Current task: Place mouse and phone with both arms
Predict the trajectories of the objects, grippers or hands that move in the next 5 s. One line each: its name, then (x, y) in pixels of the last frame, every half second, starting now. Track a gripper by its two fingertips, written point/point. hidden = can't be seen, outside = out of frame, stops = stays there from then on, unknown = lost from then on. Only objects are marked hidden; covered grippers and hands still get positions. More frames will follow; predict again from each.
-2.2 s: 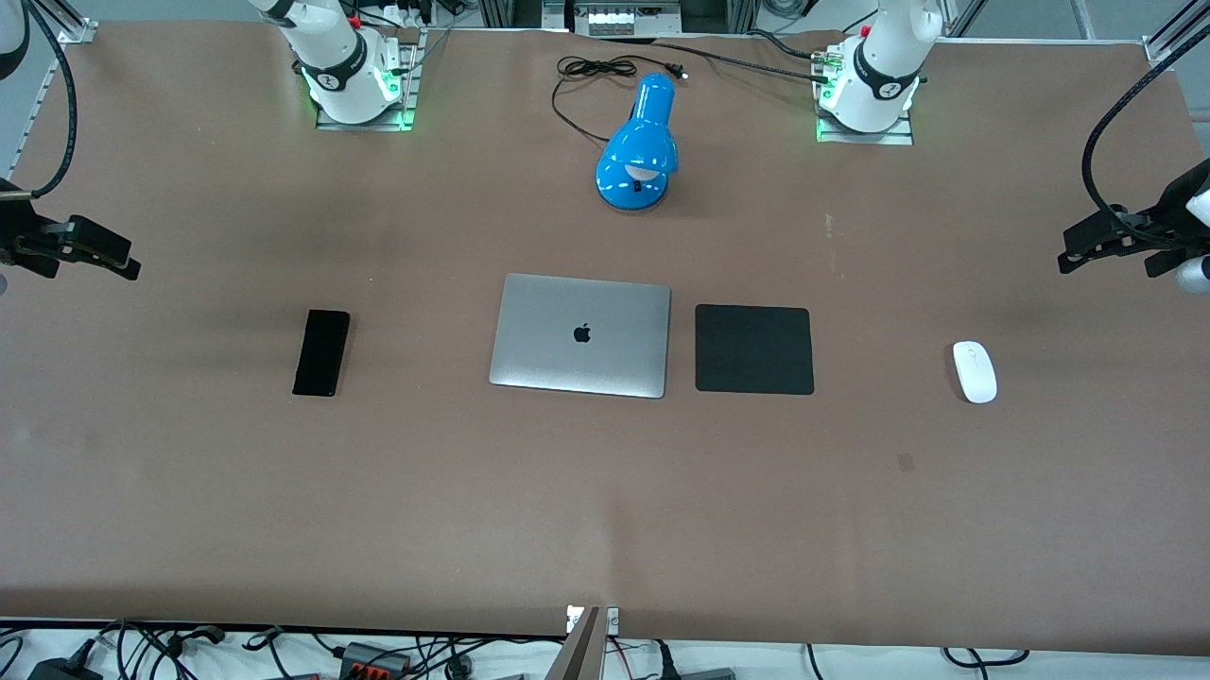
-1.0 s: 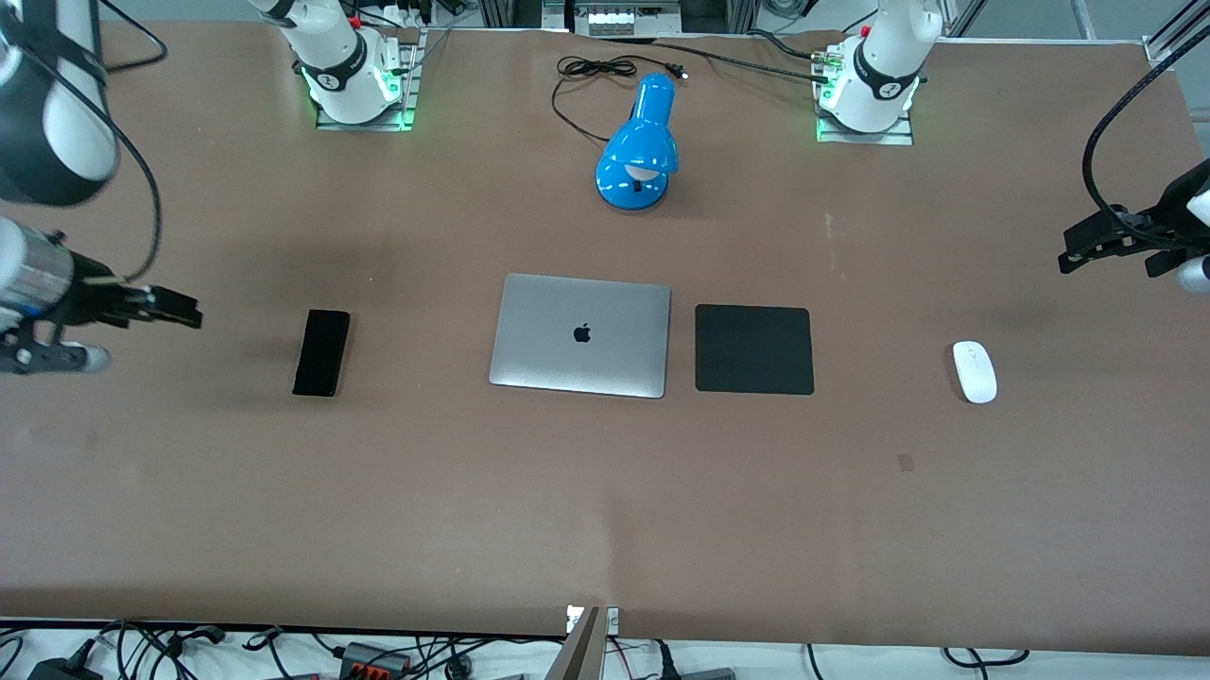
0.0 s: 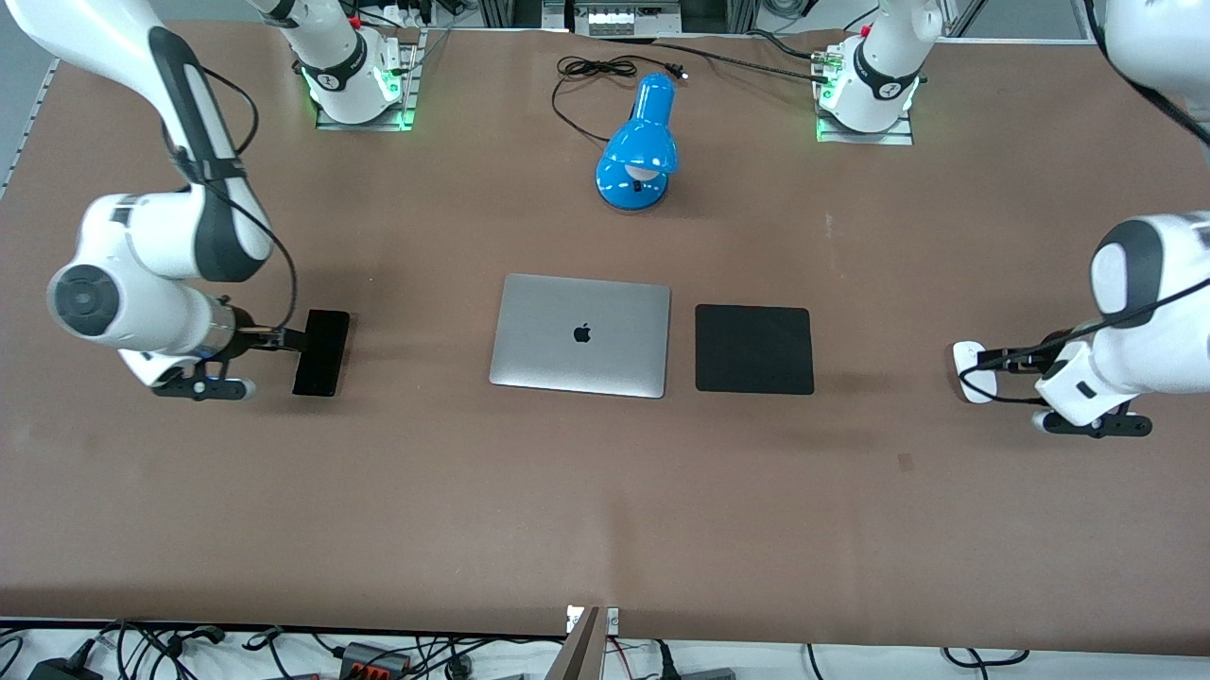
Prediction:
black phone: (321, 353) (321, 353) (321, 353) (321, 353) (324, 353) (326, 353) (328, 353) (344, 350) (388, 342) (431, 334) (448, 331)
white computer mouse: (974, 370) (974, 370) (974, 370) (975, 372) (984, 381) (926, 374) (849, 361) (793, 351) (773, 343) (753, 336) (749, 333)
robot's left gripper: (981, 364)/(1041, 365) (960, 385)/(1012, 384) (954, 375)/(1003, 373) (956, 372)/(990, 370) (965, 378)/(997, 376) (941, 405)/(976, 407) (827, 385)/(861, 386) (761, 340)/(795, 341) (743, 333)/(775, 334) (734, 328)/(764, 328) (729, 331)/(764, 331)
robot's right gripper: (247, 342)/(300, 345) (288, 340)/(336, 345) (295, 344)/(341, 352) (295, 344)/(341, 353) (299, 352)/(345, 360) (302, 351)/(348, 359) (306, 352)/(344, 359) (317, 351)/(357, 356) (376, 362)/(417, 359) (423, 343)/(462, 335) (427, 329)/(465, 334)

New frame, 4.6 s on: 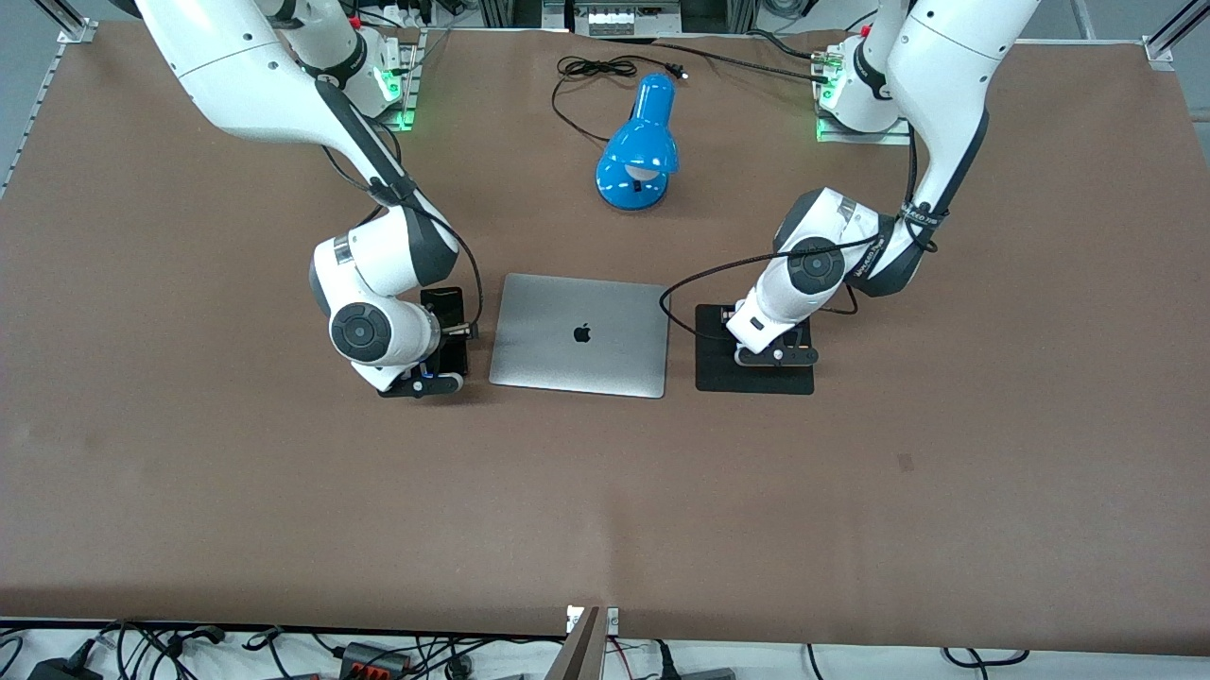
robot's left gripper: (733, 329)/(764, 329) (727, 331)/(767, 330) (730, 335)/(779, 333) (793, 346)/(852, 346) (931, 325)/(1000, 334) (1043, 269)/(1120, 273) (1038, 257)/(1115, 262) (1056, 248)/(1135, 252) (1047, 246)/(1125, 250) (1058, 238)/(1138, 241) (1062, 238)/(1143, 241)
robot's right gripper: (423, 336)/(463, 333) (432, 330)/(470, 335) (425, 329)/(473, 336) (356, 321)/(413, 331) (205, 320)/(271, 333) (55, 330)/(134, 339) (6, 317)/(87, 323) (48, 268)/(123, 273) (48, 251)/(123, 255) stops

